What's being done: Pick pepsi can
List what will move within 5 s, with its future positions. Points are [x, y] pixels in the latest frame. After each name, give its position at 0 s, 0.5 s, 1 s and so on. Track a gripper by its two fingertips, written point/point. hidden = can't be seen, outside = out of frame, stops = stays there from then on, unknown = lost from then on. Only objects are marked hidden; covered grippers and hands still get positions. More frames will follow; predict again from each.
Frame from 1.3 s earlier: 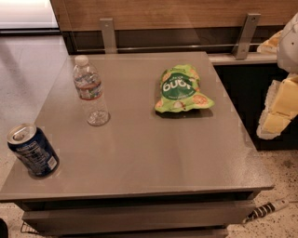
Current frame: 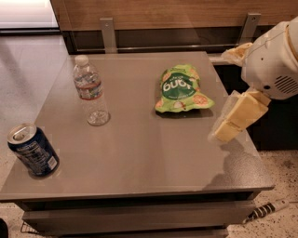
robot gripper: [223, 56]/[213, 140] [192, 65]/[178, 150] [163, 77]/[148, 161] [150, 83]/[134, 168] [139, 87]/[121, 173] [127, 91]/[105, 179] [109, 97]/[83, 184] [91, 105]/[63, 188] [77, 108]/[46, 189] [64, 109]/[31, 190] [55, 111]/[21, 191]

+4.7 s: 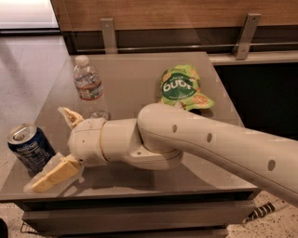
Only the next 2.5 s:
blue pepsi can: [33, 150] [33, 150] [33, 148] [31, 149] [30, 149] [27, 144]
robot gripper: [60, 109]/[27, 190] [50, 115]/[20, 184] [34, 127]/[16, 164] [33, 128]/[16, 164] [32, 128]/[15, 164] [30, 122]/[13, 160]

